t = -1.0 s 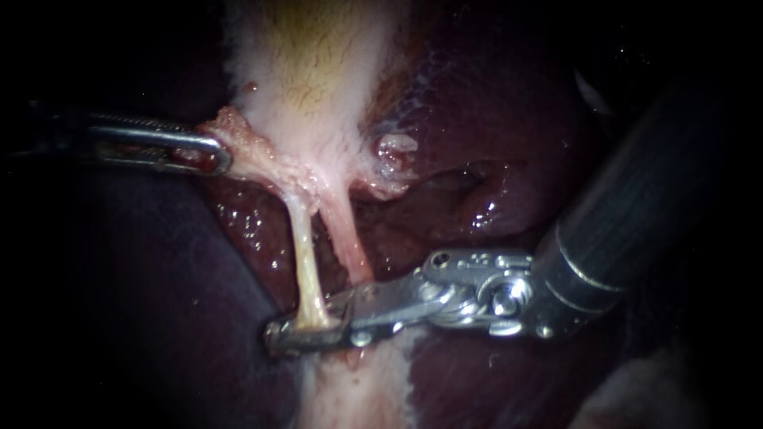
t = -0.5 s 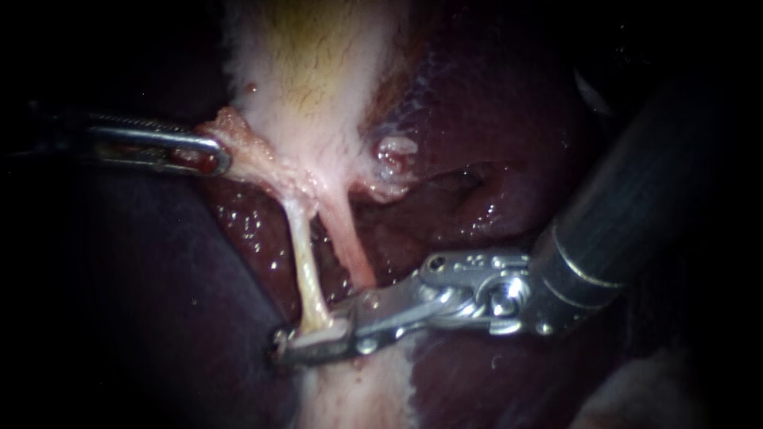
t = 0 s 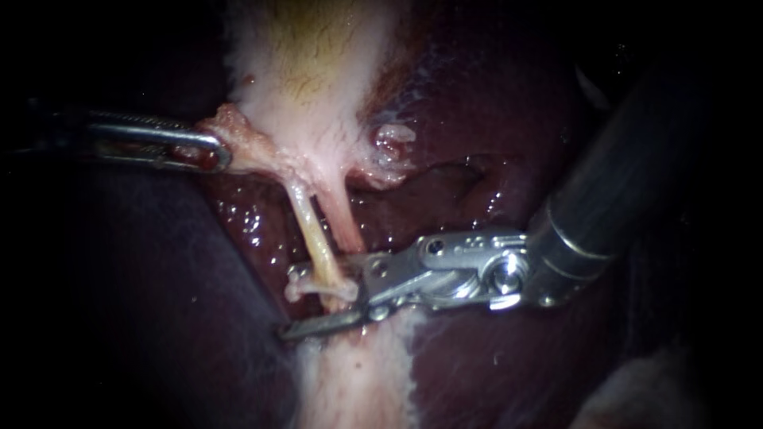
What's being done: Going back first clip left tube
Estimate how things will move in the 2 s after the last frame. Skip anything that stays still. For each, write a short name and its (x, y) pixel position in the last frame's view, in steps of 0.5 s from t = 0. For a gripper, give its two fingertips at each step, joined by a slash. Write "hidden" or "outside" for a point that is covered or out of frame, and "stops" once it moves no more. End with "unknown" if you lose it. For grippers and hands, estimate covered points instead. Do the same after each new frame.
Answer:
right gripper: (292, 272)/(283, 334) (310, 243)/(304, 312) (384, 226)/(380, 299) (440, 202)/(441, 277) (454, 199)/(457, 276)

